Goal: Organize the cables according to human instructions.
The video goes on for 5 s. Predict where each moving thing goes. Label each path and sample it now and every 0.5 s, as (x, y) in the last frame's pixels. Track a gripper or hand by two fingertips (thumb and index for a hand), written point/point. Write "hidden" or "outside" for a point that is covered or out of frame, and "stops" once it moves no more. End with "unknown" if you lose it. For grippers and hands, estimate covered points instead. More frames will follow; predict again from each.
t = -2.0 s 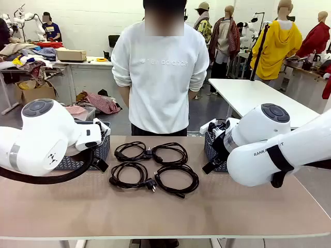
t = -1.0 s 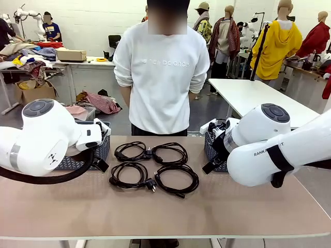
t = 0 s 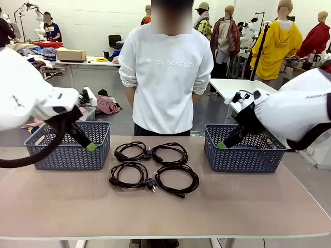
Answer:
hand on the left: outside (137, 132)/(135, 138) (135, 134)/(133, 140) (134, 136)/(132, 142) (133, 122)/(128, 127) (102, 115)/(95, 124) (93, 115)/(86, 128) (91, 116)/(84, 129) (92, 117)/(85, 130) (93, 117)/(85, 129) outside
robot's left gripper: (92, 148)/(83, 135) (78, 137)/(70, 128) (69, 134)/(62, 125) (70, 134)/(62, 125) (70, 134)/(62, 126) (69, 134)/(62, 126) (69, 134)/(61, 126) (70, 135)/(62, 126) (95, 143)/(92, 130) (117, 165)/(119, 149) (120, 179)/(124, 163)
robot's right gripper: (231, 135)/(220, 146) (236, 130)/(229, 139) (239, 129)/(233, 138) stops

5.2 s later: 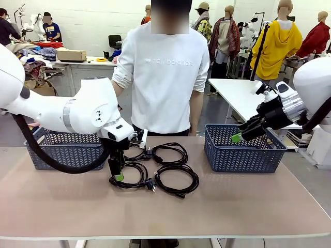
coiled black power cable: (131, 176) (131, 176) (131, 176) (131, 176) (131, 176) (131, 176) (131, 175) (130, 169) (123, 143) (99, 119) (83, 118)
hand on the left: outside outside (93, 116)/(86, 128) (93, 115)/(86, 128) (93, 115)/(86, 128) (93, 115)/(87, 127) (94, 114)/(87, 126) (94, 113)/(87, 126) outside (131, 135)/(128, 141) (131, 136)/(128, 143)
robot's left gripper: (121, 179)/(124, 163) (121, 179)/(124, 163) (125, 186)/(129, 169) (126, 193)/(130, 177) (128, 194)/(131, 180) (130, 190)/(131, 184) (129, 187)/(130, 186) (129, 182)/(130, 180) (124, 149)/(125, 146) (96, 125)/(96, 122) (82, 126)/(82, 123)

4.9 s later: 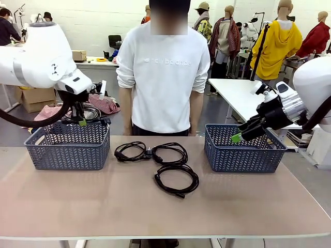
coiled black power cable: (84, 116) (79, 122) (76, 132) (74, 151) stops
robot's left gripper: (83, 124)/(83, 122) (78, 129)/(77, 127) (76, 133)/(75, 130) (76, 136)/(75, 126) (77, 136)/(75, 123) (78, 137)/(75, 123) (78, 137)/(76, 124) (86, 136)/(83, 123) (96, 144)/(92, 130) (98, 161)/(95, 146) (99, 171)/(96, 156)

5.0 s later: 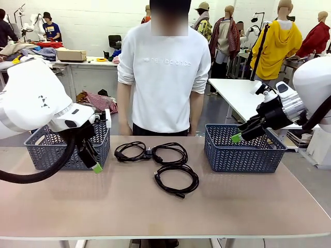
hand on the left: (131, 134)/(126, 141) (92, 107)/(84, 116) (93, 115)/(86, 126) (94, 116)/(86, 128) (93, 115)/(86, 128) (92, 116)/(86, 128) (92, 116)/(85, 129) (92, 116)/(85, 129) (93, 115)/(86, 127) (95, 113)/(89, 125) (97, 113)/(92, 125)
robot's left gripper: (99, 171)/(96, 156) (99, 170)/(96, 155) (99, 170)/(96, 155) (99, 170)/(96, 155) (106, 167)/(105, 151) (121, 157)/(123, 143) (129, 158)/(130, 144) (130, 158)/(131, 145) (130, 158)/(132, 145) (130, 162)/(132, 149) (132, 163)/(134, 150)

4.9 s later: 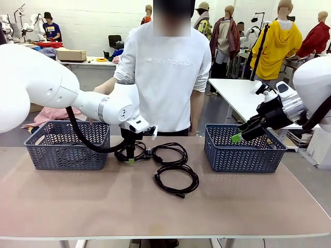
coiled black power cable: (132, 151) (132, 151) (132, 151) (133, 151) (134, 150) (136, 134) (124, 111) (88, 109) (83, 119) (79, 125) (78, 133)
hand on the left: (97, 113)/(92, 125) (98, 113)/(92, 125) (96, 113)/(90, 124) (98, 113)/(93, 125) (98, 112)/(92, 124) outside (133, 134)/(130, 141) stops
robot's left gripper: (132, 162)/(134, 150) (132, 164)/(133, 151) (132, 165)/(133, 156) (133, 162)/(134, 159) (133, 161)/(133, 159) (134, 143)/(134, 141) (120, 121)/(121, 119) (86, 119)/(86, 117) (76, 130)/(76, 128) (78, 135)/(78, 132) (76, 137)/(76, 130)

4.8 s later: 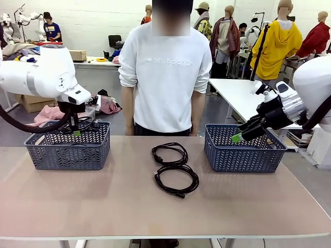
coiled black power cable: (79, 126) (78, 145) stops
hand on the left: (133, 136)/(130, 142) (133, 136)/(130, 142) (132, 136)/(130, 142) (131, 136)/(129, 142) (131, 136)/(128, 142) (130, 136)/(128, 142) (130, 137)/(128, 142) (130, 137)/(128, 142) (130, 137)/(127, 143) (128, 136)/(125, 142) (124, 135)/(121, 142)
hand on the right: (190, 137)/(192, 143) (190, 137)/(192, 143) (190, 137)/(192, 143) (190, 137)/(192, 143) (189, 137)/(191, 143) (189, 137)/(191, 143) (189, 137)/(191, 143) (189, 137)/(191, 143) (193, 126)/(197, 132) (208, 106)/(214, 113) (227, 114)/(237, 123)
robot's left gripper: (77, 136)/(77, 132) (76, 137)/(75, 127) (75, 138)/(75, 126) (77, 139)/(75, 127) (77, 139)/(76, 127) (84, 137)/(82, 125) (99, 144)/(95, 131) (105, 156)/(102, 142) stops

